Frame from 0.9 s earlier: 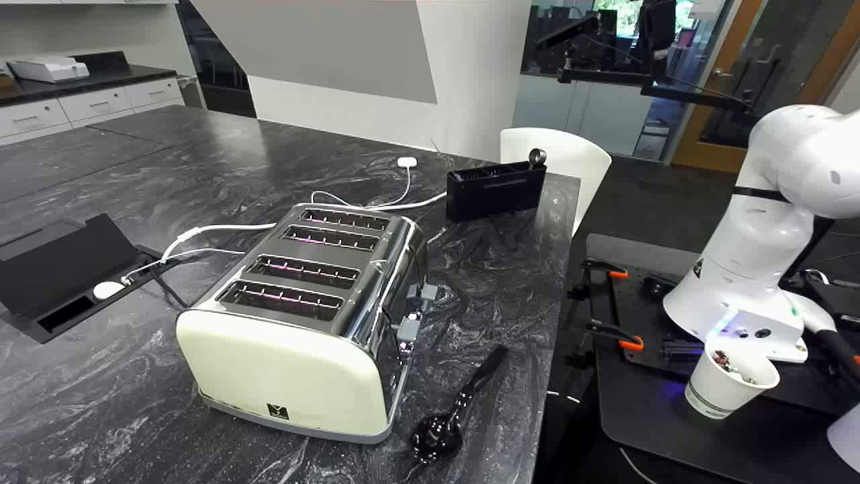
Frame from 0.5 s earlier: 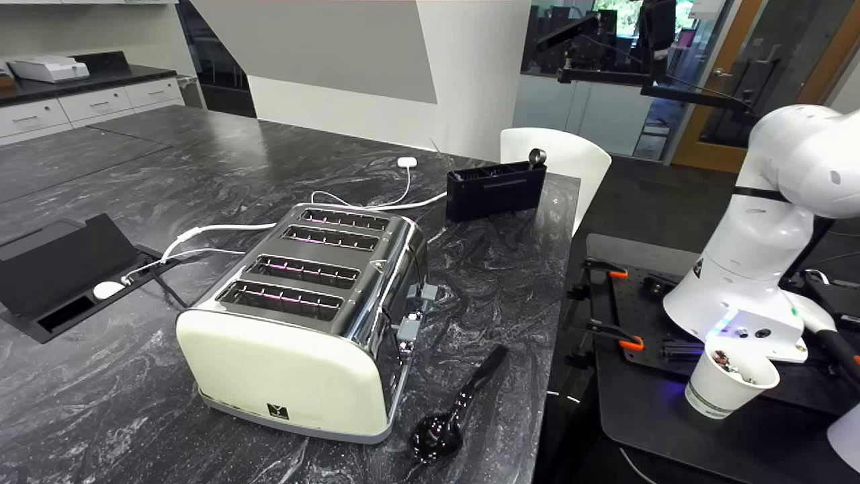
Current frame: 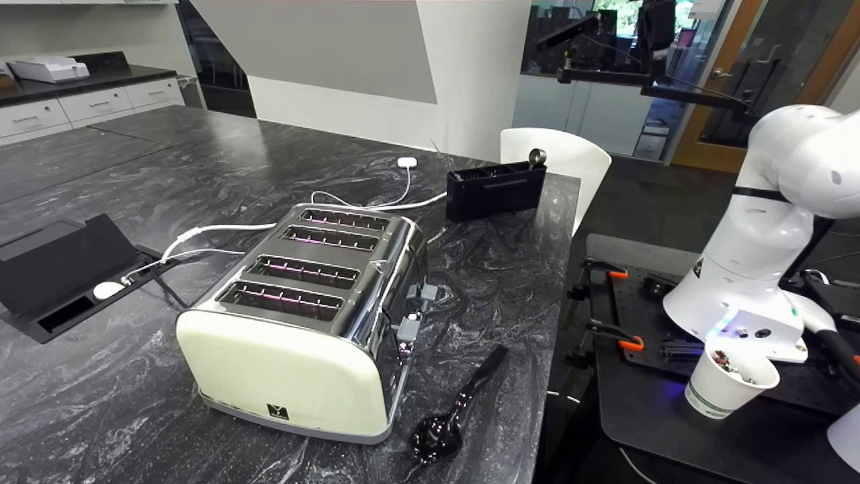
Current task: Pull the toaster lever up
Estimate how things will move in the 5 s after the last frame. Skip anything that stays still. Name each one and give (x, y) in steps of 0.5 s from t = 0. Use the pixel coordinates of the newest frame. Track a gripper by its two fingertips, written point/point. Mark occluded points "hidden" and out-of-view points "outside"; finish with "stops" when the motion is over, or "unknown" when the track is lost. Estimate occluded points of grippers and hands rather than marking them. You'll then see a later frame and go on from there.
gripper: (645, 71)/(655, 75) (617, 95)/(631, 100) (552, 138)/(552, 151) (522, 185)/(517, 208) (521, 183)/(516, 206) (501, 214)/(496, 232) (473, 251)/(472, 253) (461, 270)/(461, 270) (453, 282)/(453, 282) (444, 287)/(444, 288) (436, 286)/(436, 286)

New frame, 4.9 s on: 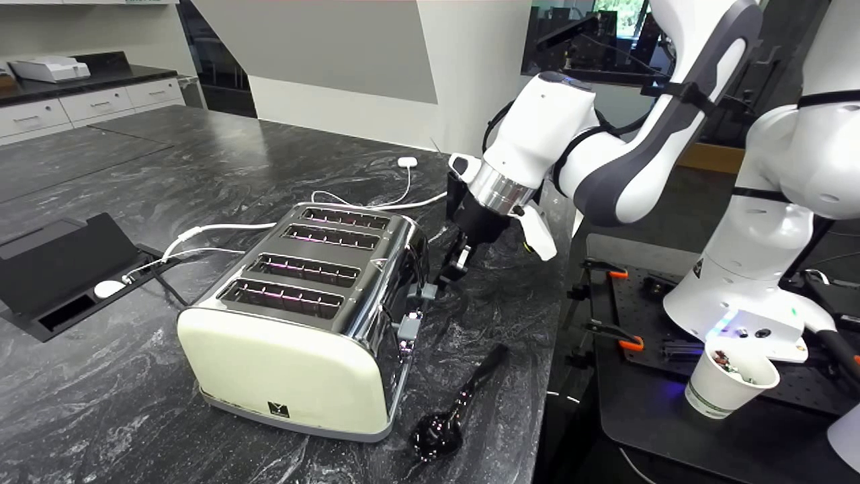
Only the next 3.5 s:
gray toaster lever: (429, 292) (429, 292) (429, 292) (429, 292) (429, 292) (430, 263) stops
gripper: (437, 285)/(437, 285) (431, 291)/(431, 292) (430, 292)/(430, 292) (430, 292)/(430, 293) (430, 294)/(430, 294) (435, 284)/(435, 284) (471, 257)/(471, 258) (460, 232)/(460, 233)

